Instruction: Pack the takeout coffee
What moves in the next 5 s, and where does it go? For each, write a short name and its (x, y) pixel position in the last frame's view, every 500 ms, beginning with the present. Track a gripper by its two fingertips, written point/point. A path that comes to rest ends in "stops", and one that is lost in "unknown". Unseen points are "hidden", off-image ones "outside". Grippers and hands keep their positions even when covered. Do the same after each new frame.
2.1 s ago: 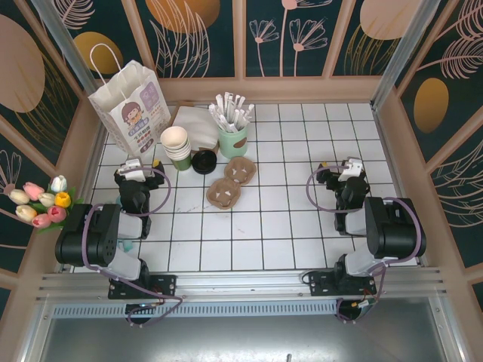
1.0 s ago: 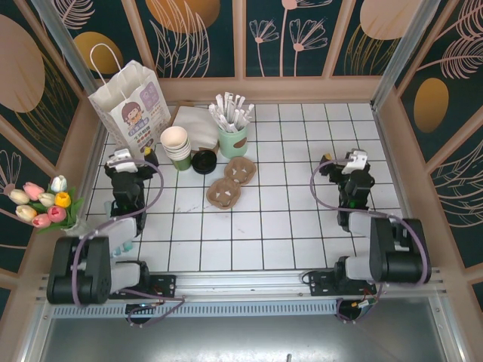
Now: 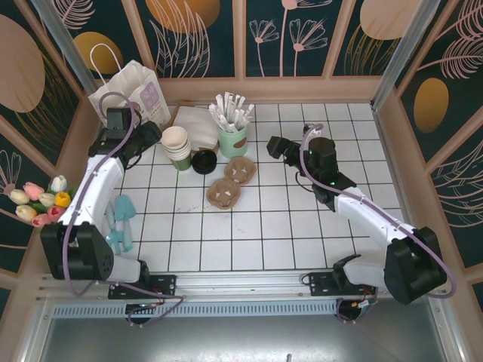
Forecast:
green paper cup: (176, 143) (175, 143) (175, 143) (175, 141) (174, 130) (171, 119) (194, 137) (234, 172) (250, 195) stops
robot's left gripper: (140, 142)/(155, 132) (158, 140)/(166, 137) (158, 143)/(163, 141) (159, 138)/(160, 138) (160, 130)/(160, 129) (153, 111)/(154, 111) (176, 130)/(176, 130) (231, 162)/(231, 162) (240, 184)/(240, 185) (240, 186)/(243, 187) (234, 180)/(248, 186)
robot's right gripper: (272, 139)/(292, 146) (267, 138)/(288, 145) (267, 137)/(288, 143) (266, 136)/(288, 142) (267, 137)/(290, 142) (266, 138)/(291, 140) (276, 140)/(298, 147) (290, 146)/(310, 157) (301, 151)/(319, 166) stops

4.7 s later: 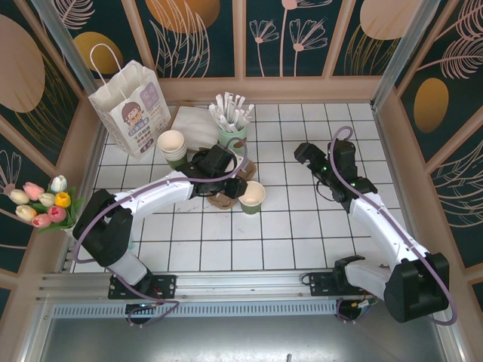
black plastic lid: hidden hidden hidden (204, 161) (204, 161) (204, 161) (205, 159) (213, 145) (220, 132) (227, 117) (232, 100)
robot's left gripper: (240, 186)/(244, 188) (224, 165)/(246, 175) (200, 159)/(223, 166) (203, 156)/(219, 160) (205, 161)/(214, 164) (205, 163)/(211, 165) (207, 158)/(209, 158) (212, 149)/(213, 150) (221, 130)/(222, 130) (231, 115)/(231, 115) (232, 93)/(232, 93)
robot's right gripper: (300, 150)/(319, 166) (302, 149)/(320, 164) (316, 140)/(333, 155) (316, 142)/(334, 157) (316, 142)/(334, 156) (316, 142)/(333, 156) (317, 141)/(334, 156) (308, 141)/(325, 152) (254, 156)/(271, 149) (254, 135)/(269, 127) (244, 136)/(264, 118)

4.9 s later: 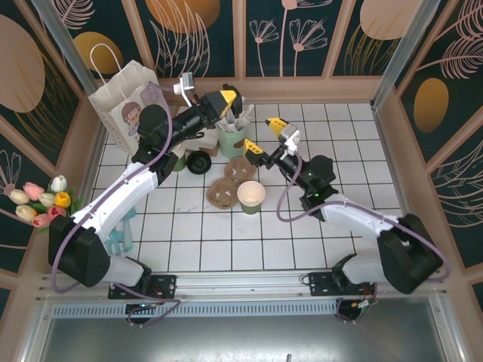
black plastic lid: (232, 100) (232, 98) (231, 98) (231, 99) (233, 96) (239, 98) (243, 107) (245, 117) stops
robot's left gripper: (233, 95)/(233, 94) (230, 90)/(229, 90) (229, 91)/(229, 90) (226, 93)/(226, 93) (234, 107)/(229, 100) (219, 114)/(221, 106) (207, 103)/(224, 96) (211, 112)/(228, 108) (224, 126)/(233, 122) (228, 126)/(234, 123) (232, 125)/(236, 122)
robot's right gripper: (247, 139)/(266, 121) (231, 112)/(252, 94) (230, 104)/(241, 94) (232, 102)/(238, 97) (237, 98)/(242, 93) (249, 90)/(253, 87) (250, 98)/(252, 96) (248, 112)/(248, 111) stops

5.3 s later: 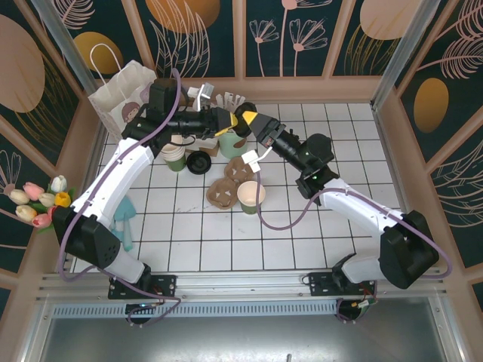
black plastic lid: (244, 120) (243, 120) (234, 124) (232, 140) (241, 170) (248, 187) (248, 189) (250, 190) stops
robot's left gripper: (234, 125)/(237, 122) (234, 123)/(234, 123) (224, 119)/(224, 119) (216, 146)/(216, 146) (227, 169)/(227, 169) (237, 187)/(237, 187) (237, 190)/(238, 189) (238, 190)/(239, 190) (241, 191)/(241, 191) stops
robot's right gripper: (245, 115)/(245, 114) (243, 116)/(243, 115) (246, 129)/(252, 97) (252, 136)/(277, 124) (262, 156)/(283, 162) (266, 176)/(281, 182) (268, 186)/(279, 191) (266, 189)/(275, 193) (263, 192)/(271, 196) (260, 194)/(267, 198) (266, 190)/(273, 194)

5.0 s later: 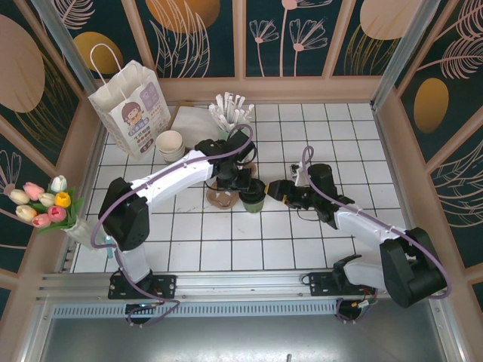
robot's left gripper: (242, 189)/(243, 189) (245, 189)/(245, 189) (246, 189)/(247, 189) (247, 192)/(247, 192) (249, 182)/(250, 182) stops
robot's right gripper: (266, 190)/(273, 194) (266, 192)/(273, 196) (268, 192)/(272, 195) (267, 192)/(273, 197) (266, 174)/(277, 183) (266, 175)/(282, 188) (265, 177)/(281, 191) (271, 175)/(283, 190) (268, 179)/(280, 193) (258, 174)/(270, 187) (269, 176)/(284, 183)

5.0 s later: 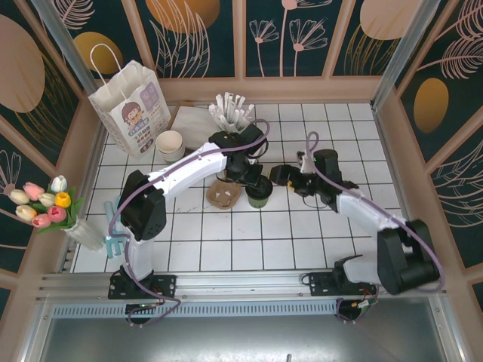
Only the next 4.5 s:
robot's left gripper: (250, 183)/(251, 183) (250, 183)/(251, 183) (251, 183)/(251, 183) (249, 182)/(255, 183) (241, 179)/(257, 180) (239, 186)/(247, 182) (245, 188)/(250, 185) (249, 190)/(251, 189) (243, 188)/(250, 184) (218, 188)/(241, 179)
robot's right gripper: (268, 175)/(284, 183) (262, 201)/(278, 201) (263, 199)/(280, 200) (265, 176)/(278, 183) (266, 182)/(280, 190) (264, 184)/(277, 191) (265, 184)/(277, 191) (265, 184)/(275, 190) (264, 181)/(283, 190) (258, 181)/(279, 185)

